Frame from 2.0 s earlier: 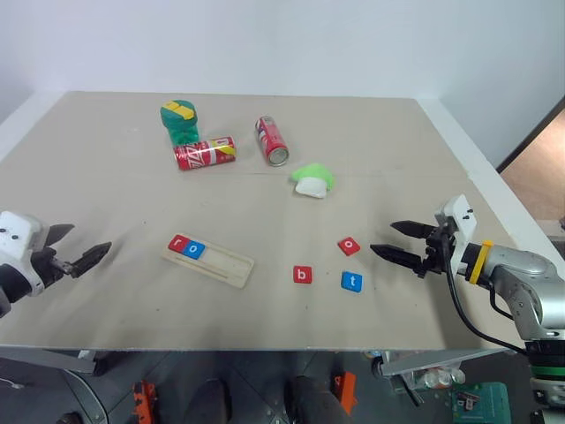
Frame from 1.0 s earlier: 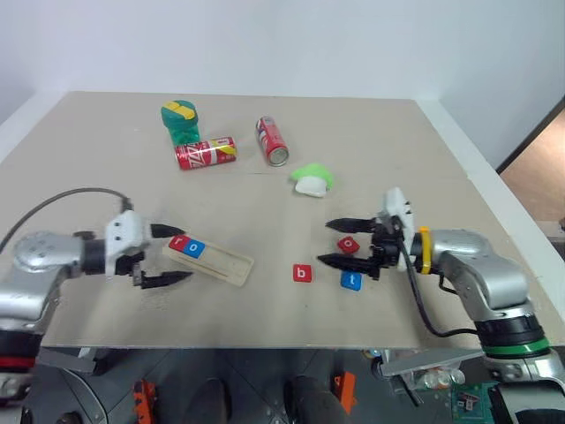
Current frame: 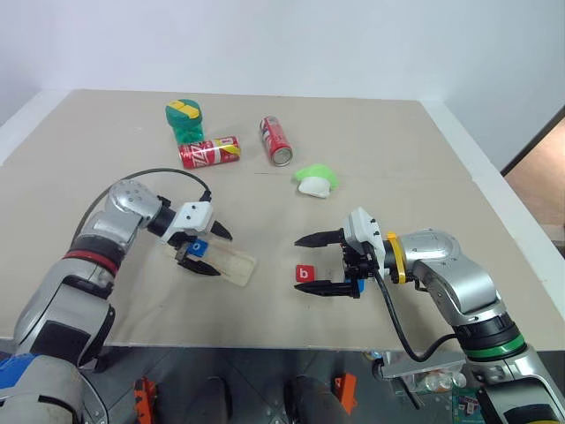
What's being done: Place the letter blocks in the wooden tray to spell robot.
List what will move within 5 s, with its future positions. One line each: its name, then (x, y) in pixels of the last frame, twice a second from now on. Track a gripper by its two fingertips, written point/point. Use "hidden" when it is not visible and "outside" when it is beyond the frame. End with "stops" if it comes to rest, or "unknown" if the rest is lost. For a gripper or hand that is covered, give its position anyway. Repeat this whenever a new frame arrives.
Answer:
wooden tray: (208, 260) (208, 260) (212, 261) (212, 260) (249, 251) (259, 248) stops
red letter r block: hidden (179, 243) hidden (180, 250) (218, 246) (227, 247) stops
blue letter o block: (194, 249) (194, 249) (198, 248) (199, 252) (236, 247) (245, 246) stops
red letter b block: (304, 274) (304, 274) (304, 274) (304, 274) (304, 274) (304, 274) (304, 274) (306, 275) (292, 247) (267, 237) (258, 240)
left gripper: (232, 239)/(221, 274) (237, 236)/(225, 272) (236, 249)/(223, 283) (235, 247)/(225, 278) (268, 236)/(269, 265) (273, 228)/(279, 260) (250, 231)/(261, 267) (234, 247)/(257, 283) (215, 247)/(245, 272) (205, 243)/(240, 262) (214, 247)/(247, 268)
right gripper: (294, 244)/(294, 286) (297, 246)/(295, 288) (298, 245)/(297, 288) (299, 250)/(298, 292) (300, 246)/(298, 287) (302, 243)/(298, 283) (304, 252)/(296, 289) (302, 264)/(296, 285) (288, 238)/(282, 255) (260, 229)/(258, 246) (272, 227)/(265, 244)

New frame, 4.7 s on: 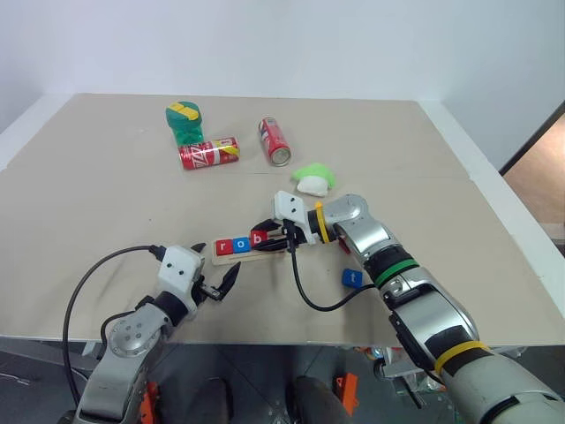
red letter o block: (349, 246) (349, 246) (349, 246) (349, 245) (342, 241) (319, 237) (317, 251) (313, 245) (309, 239) (300, 235) (274, 239)
blue letter t block: (351, 278) (351, 278) (351, 278) (351, 278) (347, 278) (339, 279) stops
left gripper: (206, 244)/(241, 261) (219, 249)/(251, 273) (232, 253)/(261, 284) (245, 257)/(270, 295) (257, 258)/(278, 299) (261, 256)/(282, 295) (258, 255)/(281, 293) (253, 253)/(278, 289) (249, 251)/(276, 286) (242, 248)/(271, 281) (229, 243)/(261, 273)
right gripper: (251, 230)/(251, 247) (286, 225)/(275, 242) (322, 221)/(299, 236) (352, 221)/(321, 234) (349, 235)/(329, 242) (320, 229)/(310, 242) (313, 242)/(312, 261) (309, 236)/(308, 255) (305, 231)/(303, 249) (295, 227)/(294, 245) (268, 228)/(269, 250)

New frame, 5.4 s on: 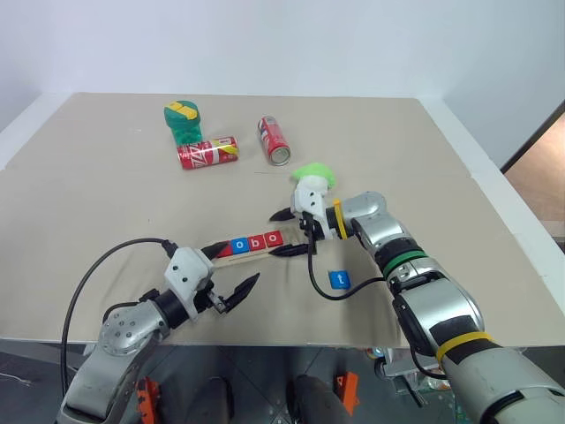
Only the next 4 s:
blue letter t block: (339, 279) (339, 279) (339, 279) (338, 280) (321, 243) (301, 226) (290, 233) (285, 234) (284, 236)
left gripper: (229, 242)/(260, 273) (238, 256)/(263, 293) (253, 263)/(273, 307) (259, 264)/(277, 309) (242, 249)/(267, 287) (226, 240)/(257, 269) (221, 240)/(254, 266) stops
right gripper: (269, 220)/(268, 253) (315, 220)/(308, 253) (336, 256)/(335, 292) (336, 266)/(333, 290) (321, 235)/(315, 252) (301, 218)/(298, 236) (289, 225)/(289, 243) (284, 225)/(284, 243) (282, 228)/(282, 245)

